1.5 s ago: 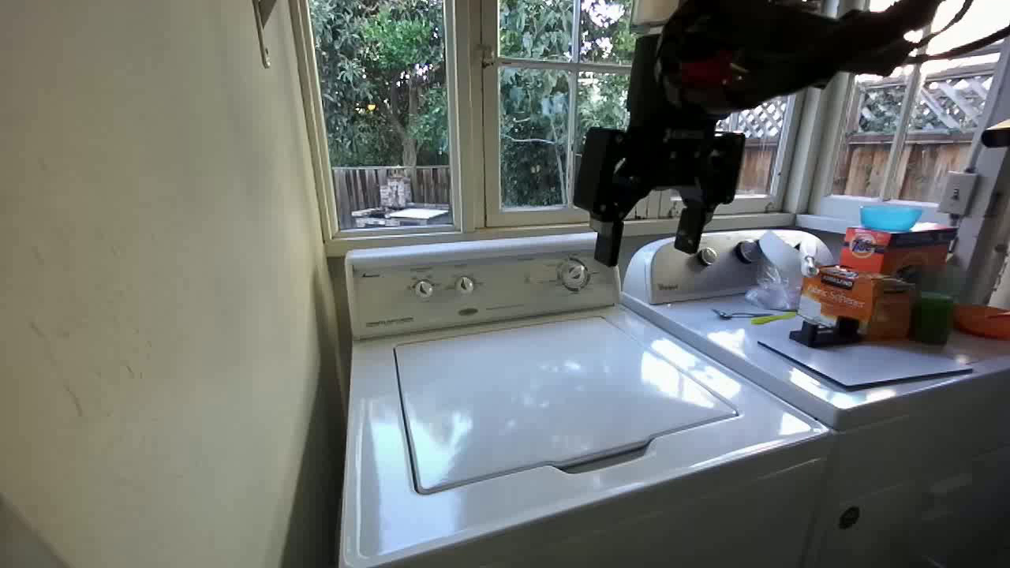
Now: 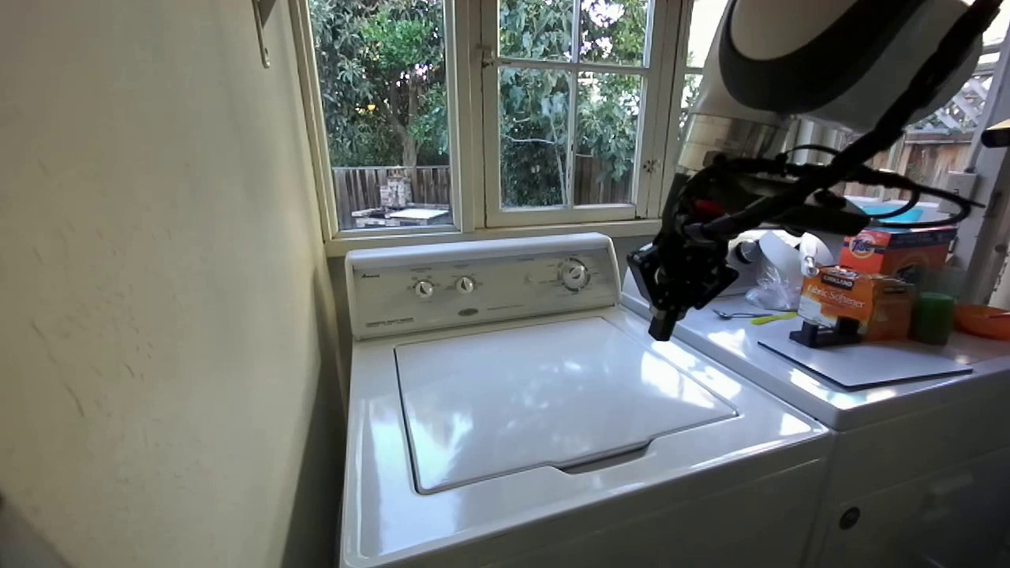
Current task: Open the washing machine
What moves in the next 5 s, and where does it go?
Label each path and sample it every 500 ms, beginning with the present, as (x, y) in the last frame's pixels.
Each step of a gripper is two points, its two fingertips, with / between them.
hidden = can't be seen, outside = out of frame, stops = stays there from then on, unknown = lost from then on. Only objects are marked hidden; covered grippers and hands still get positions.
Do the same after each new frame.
gripper: (659, 338)/(659, 338) (659, 371)/(658, 371) (680, 401)/(680, 401) (680, 422)/(679, 422) (679, 422)/(678, 422) (667, 417)/(666, 417) (634, 425)/(633, 425) stops

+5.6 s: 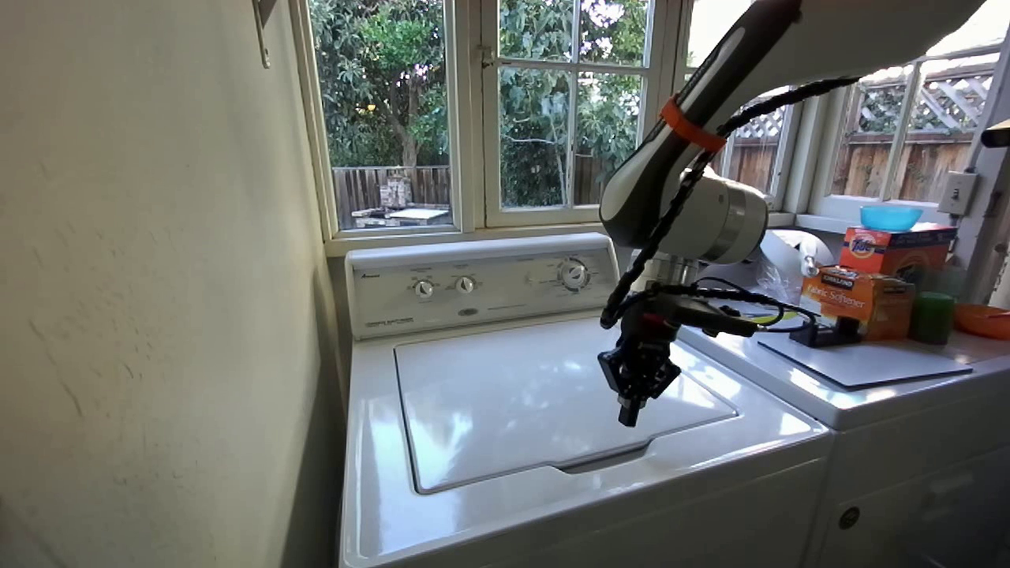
gripper: (629, 425)/(629, 425) (629, 425)/(629, 425) (631, 452)/(630, 452) (630, 461)/(629, 461) (628, 459)/(627, 459) (628, 458)/(628, 459) (627, 457)/(627, 458) (628, 456)/(627, 456) (616, 384)/(615, 384) (629, 390)/(628, 390) (646, 419)/(645, 419)

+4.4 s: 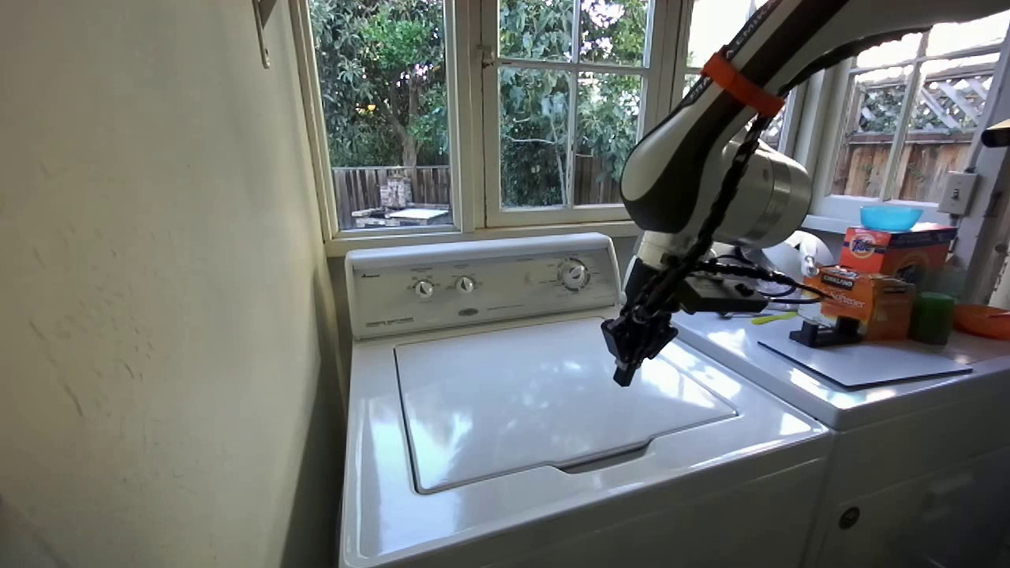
gripper: (622, 383)/(622, 383) (647, 411)/(646, 411) (634, 449)/(634, 449) (628, 459)/(628, 459) (627, 458)/(627, 458) (626, 457)/(625, 457) (623, 456)/(623, 456) (624, 456)/(623, 456) (624, 453)/(624, 453) (625, 441)/(624, 441) (625, 427)/(625, 427)

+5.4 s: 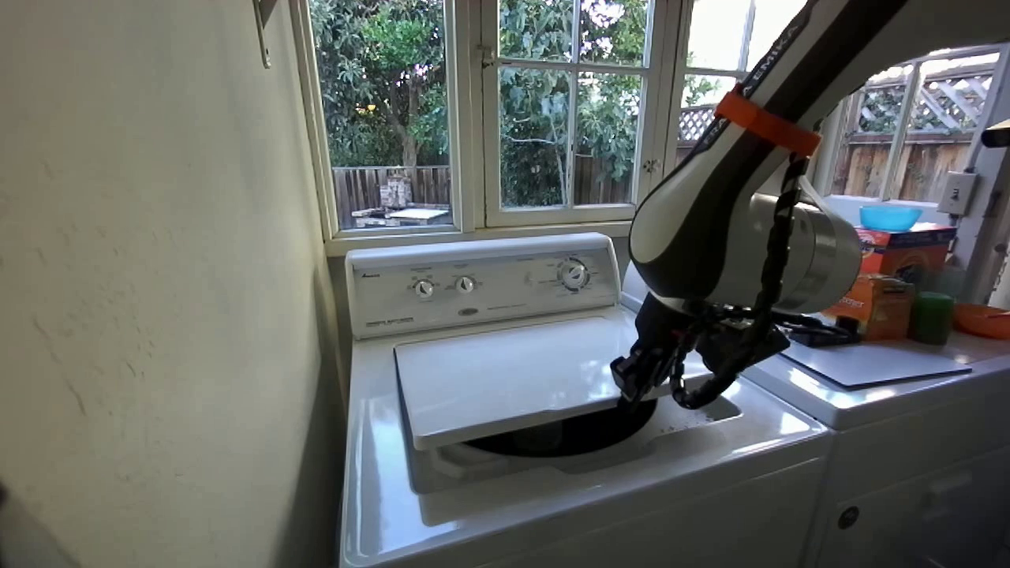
white washing machine lid: (540, 372) (539, 349) (537, 325) (536, 303) (531, 289) (525, 275) (517, 260) (511, 250) (508, 248) (504, 243) (502, 241)
gripper: (625, 411)/(625, 411) (621, 354)/(620, 354) (607, 288)/(606, 288) (608, 294)/(608, 294) (604, 281)/(604, 281) (584, 220)/(584, 220) (577, 185)/(576, 185) (572, 175)/(571, 175) (569, 167)/(569, 167) (559, 155)/(559, 155) (564, 164)/(563, 164)

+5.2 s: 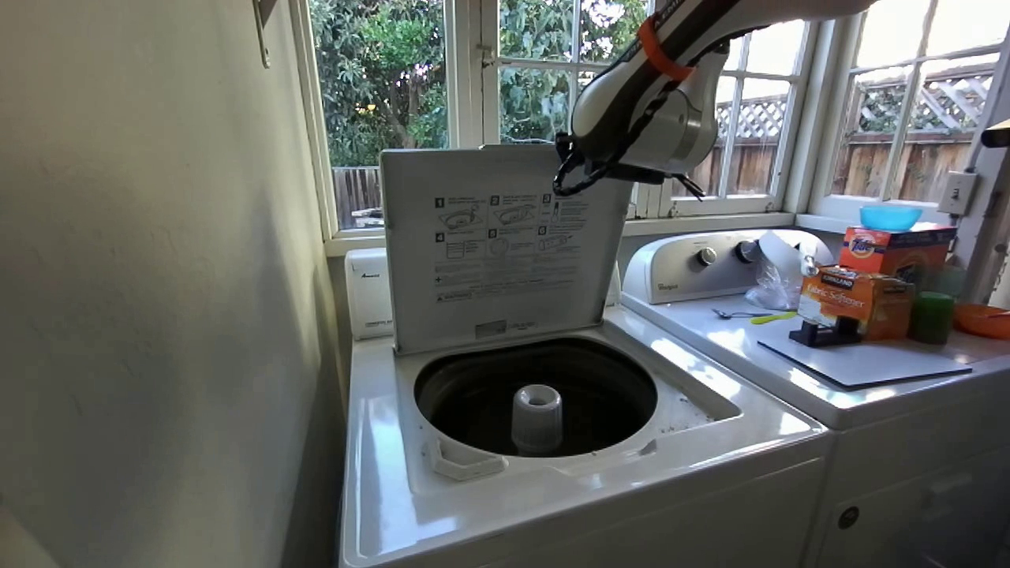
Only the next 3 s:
gripper: (565, 169)/(564, 169) (571, 167)/(570, 167) (562, 164)/(562, 164) (561, 169)/(560, 169) (568, 171)/(567, 171) (571, 166)/(546, 163) (594, 183)/(545, 176)

